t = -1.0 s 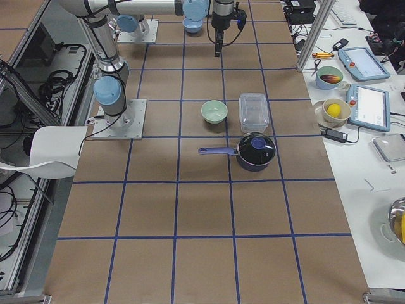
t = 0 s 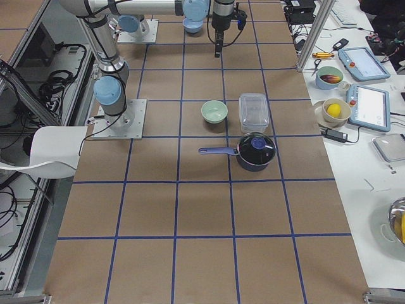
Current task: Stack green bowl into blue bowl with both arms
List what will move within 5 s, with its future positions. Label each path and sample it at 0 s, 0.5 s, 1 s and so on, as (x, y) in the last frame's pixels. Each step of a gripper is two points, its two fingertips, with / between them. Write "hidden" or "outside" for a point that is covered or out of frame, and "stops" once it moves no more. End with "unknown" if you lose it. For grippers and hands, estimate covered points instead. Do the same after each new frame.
green bowl: (215, 111) (215, 111) (215, 111) (215, 111) (215, 111) (214, 111) (218, 108) (225, 103) (229, 96) (231, 87) hidden
blue bowl: (193, 25) (193, 25) (193, 25) (194, 25) (195, 24) (214, 29) (225, 39) (229, 53) hidden hidden hidden
left gripper: outside outside (197, 30)/(197, 27) (197, 30)/(197, 27) (197, 29)/(197, 27) (216, 35)/(216, 33) (227, 44)/(227, 42) (232, 57)/(232, 54) (236, 58)/(236, 55) (239, 50)/(239, 46) outside
right gripper: (217, 58)/(218, 54) (220, 82)/(222, 78) (223, 106)/(225, 102) (220, 119)/(221, 115) (213, 128)/(215, 123) (214, 125)/(215, 122) (216, 122)/(217, 118) (220, 117)/(222, 114) (224, 110)/(226, 107) (228, 102)/(229, 99) (232, 87)/(233, 84)

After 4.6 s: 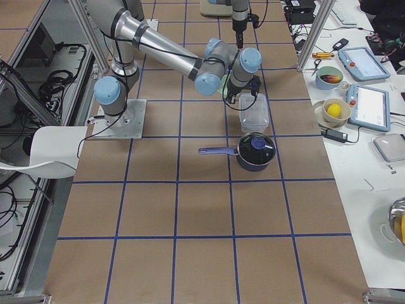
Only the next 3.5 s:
green bowl: (231, 85) hidden hidden hidden hidden hidden hidden (232, 63)
right gripper: (228, 101)/(230, 98) (233, 85)/(234, 82) (237, 69)/(237, 67) (237, 69)/(238, 66) (235, 69)/(236, 65) (227, 67)/(228, 63) (220, 65)/(221, 61) (215, 64)/(216, 60)

